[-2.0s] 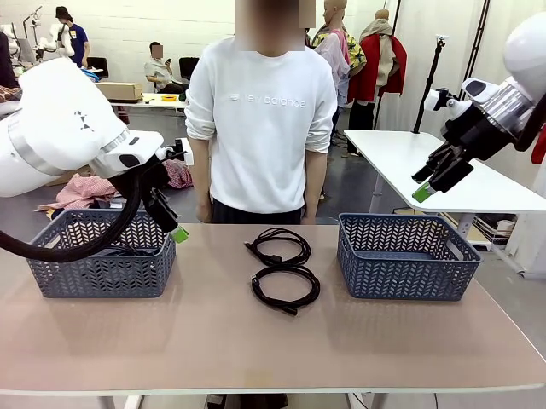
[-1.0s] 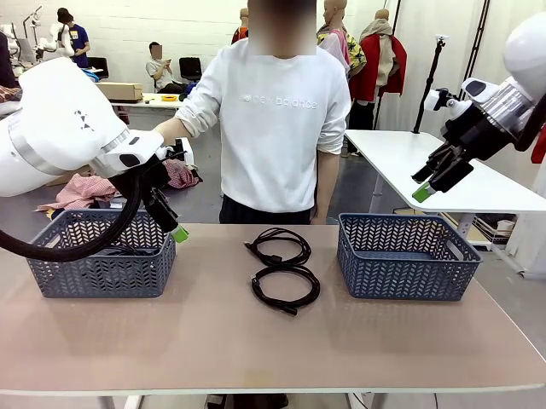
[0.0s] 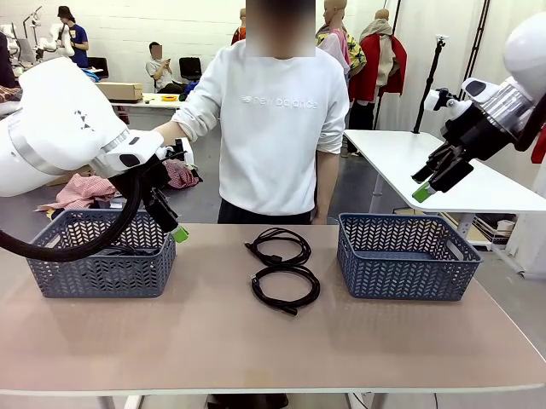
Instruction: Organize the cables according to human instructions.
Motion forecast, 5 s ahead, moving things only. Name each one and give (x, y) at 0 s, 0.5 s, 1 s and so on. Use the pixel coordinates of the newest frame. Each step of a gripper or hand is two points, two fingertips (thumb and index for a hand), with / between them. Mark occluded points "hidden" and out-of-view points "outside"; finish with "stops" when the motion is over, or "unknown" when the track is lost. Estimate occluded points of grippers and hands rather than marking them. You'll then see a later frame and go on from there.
hand on the right: (312, 225)/(317, 233) (307, 225)/(311, 232) (305, 225)/(310, 232) stops
robot's left gripper: (183, 239)/(176, 220) (194, 244)/(195, 218) (226, 259)/(240, 234) (239, 279)/(257, 255) (241, 280)/(259, 256) (248, 285)/(266, 263) (256, 299)/(276, 279) (256, 305)/(277, 286) (255, 308)/(274, 291) (258, 307)/(272, 295) (263, 306)/(267, 303)

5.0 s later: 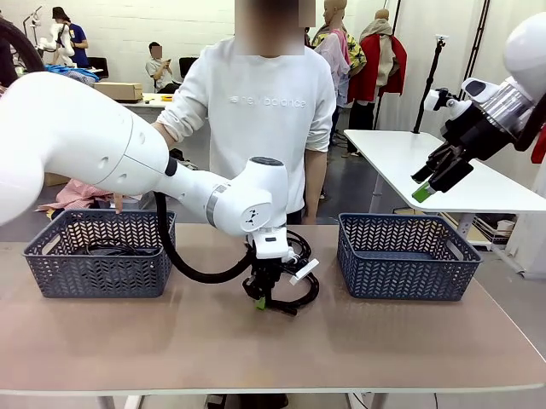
coiled black cable: (286, 289) (283, 288) (275, 251) (207, 199) (145, 191) (129, 209) (126, 231) (122, 252) stops
robot's left gripper: (263, 306)/(267, 303) (263, 305)/(266, 303) (253, 266)/(255, 263) (188, 213)/(190, 210) (129, 211)/(130, 208) (110, 236)/(111, 232) (114, 242)/(114, 238) (114, 245)/(114, 232) (113, 245)/(112, 222) stops

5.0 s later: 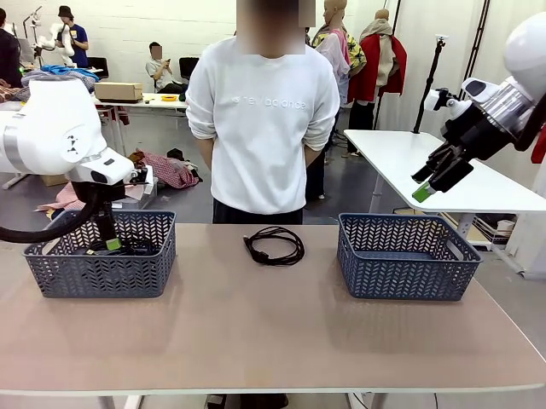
hand on the left: outside outside outside outside (215, 204)/(212, 210) outside outside outside (133, 185)/(123, 206) (127, 184)/(118, 205) (124, 183)/(115, 205)
robot's left gripper: (114, 248)/(112, 225) (150, 242)/(145, 218) (190, 248)/(181, 222) (196, 260)/(188, 232) (197, 260)/(188, 233) (197, 260)/(188, 233) (197, 260)/(188, 233) (197, 260)/(188, 233) (197, 260)/(188, 233) (217, 242)/(218, 214) (235, 232)/(247, 209)

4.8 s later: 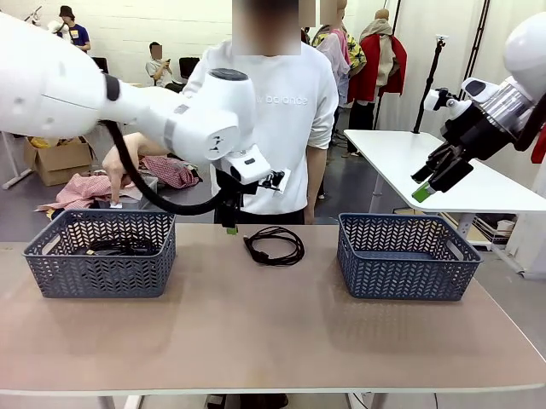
robot's left gripper: (232, 233)/(239, 208) (241, 232)/(255, 212) (244, 231)/(257, 211) (242, 232)/(258, 213) (238, 241)/(260, 226) (239, 251)/(264, 241) (237, 252)/(263, 243) (238, 253)/(263, 244) (238, 256)/(263, 247) (243, 257)/(260, 251) (250, 255)/(255, 253)

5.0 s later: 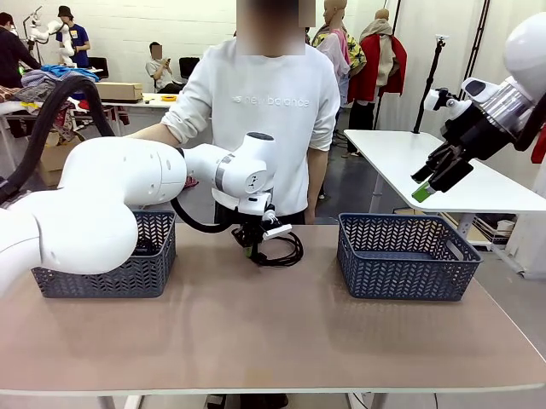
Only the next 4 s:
coiled black cable: (275, 247) (271, 232) (268, 218) (247, 199) (189, 191) (147, 206) (129, 217) (128, 227) (126, 245)
hand on the left: outside outside outside (197, 196)/(190, 206) (212, 208)/(209, 214) (213, 215)/(210, 220) stops
robot's left gripper: (250, 255)/(255, 253) (251, 255)/(254, 254) (252, 239)/(255, 237) (232, 215)/(235, 213) (171, 209)/(173, 207) (131, 226)/(132, 223) (119, 238)/(120, 235) (119, 241)/(122, 233) (112, 243)/(119, 223)

